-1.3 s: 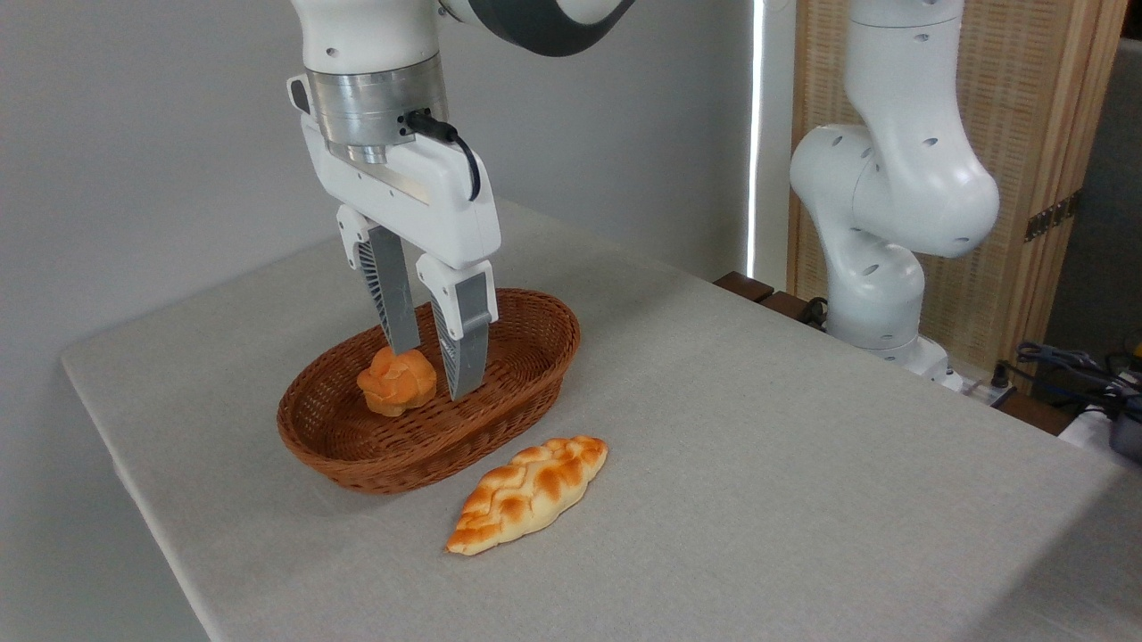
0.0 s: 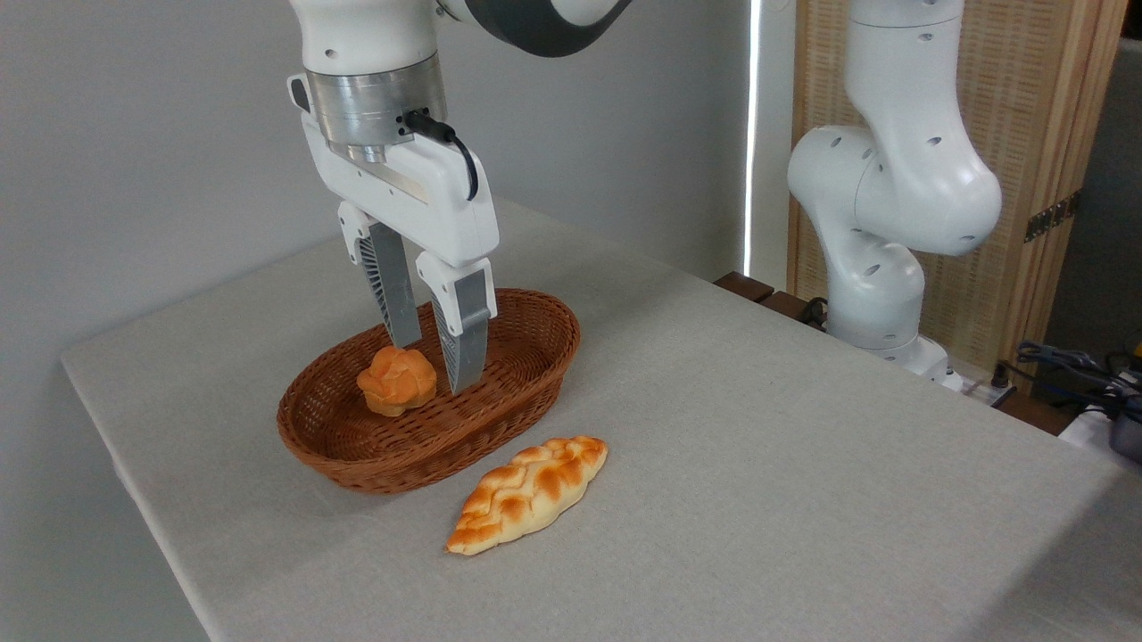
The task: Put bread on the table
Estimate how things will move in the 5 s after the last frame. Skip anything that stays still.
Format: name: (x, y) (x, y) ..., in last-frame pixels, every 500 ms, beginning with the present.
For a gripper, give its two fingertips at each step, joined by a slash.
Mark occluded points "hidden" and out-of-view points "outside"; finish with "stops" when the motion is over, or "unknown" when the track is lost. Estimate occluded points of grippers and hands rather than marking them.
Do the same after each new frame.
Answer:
round orange bread roll: (396, 382) (396, 382) (396, 382) (397, 382) (400, 384) (402, 385) (403, 385) (403, 385) (380, 366) (488, 440) (571, 503)
robot gripper: (407, 346)/(462, 391) (408, 338)/(460, 382) (395, 326)/(439, 372) (383, 333)/(419, 381) (384, 350)/(417, 401) (386, 365)/(416, 417) (388, 370)/(414, 417) (387, 371)/(407, 408) (360, 350)/(387, 387) (459, 419)/(499, 462) (533, 476)/(589, 525)

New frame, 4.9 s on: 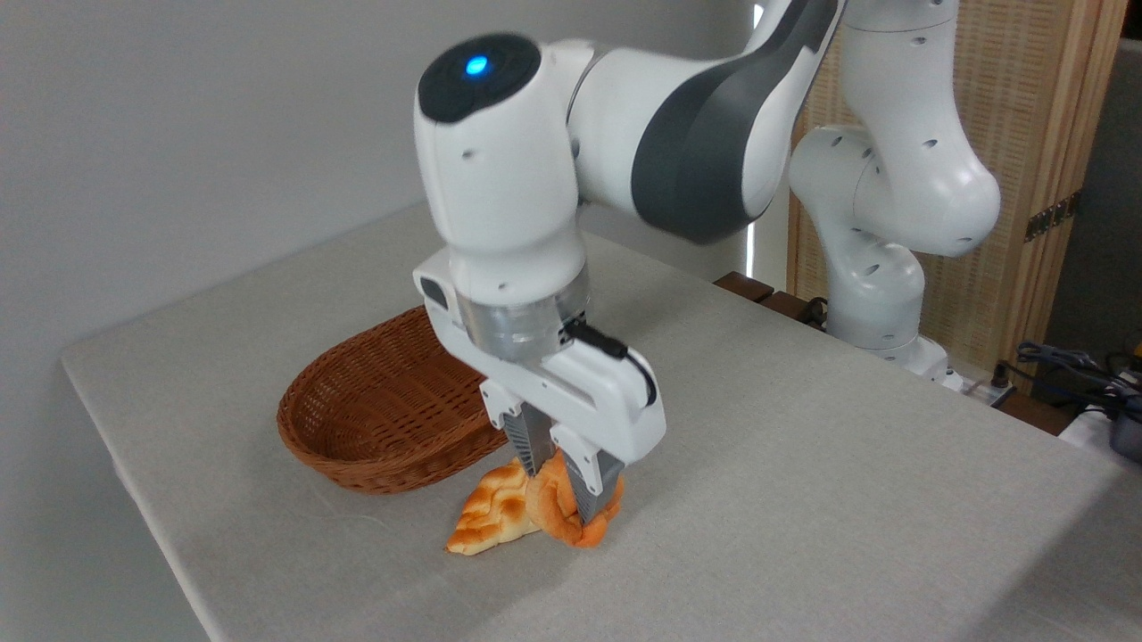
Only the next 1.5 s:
robot gripper: (537, 474)/(589, 523) (517, 481)/(591, 535) (410, 344)/(473, 399) (412, 330)/(471, 383)

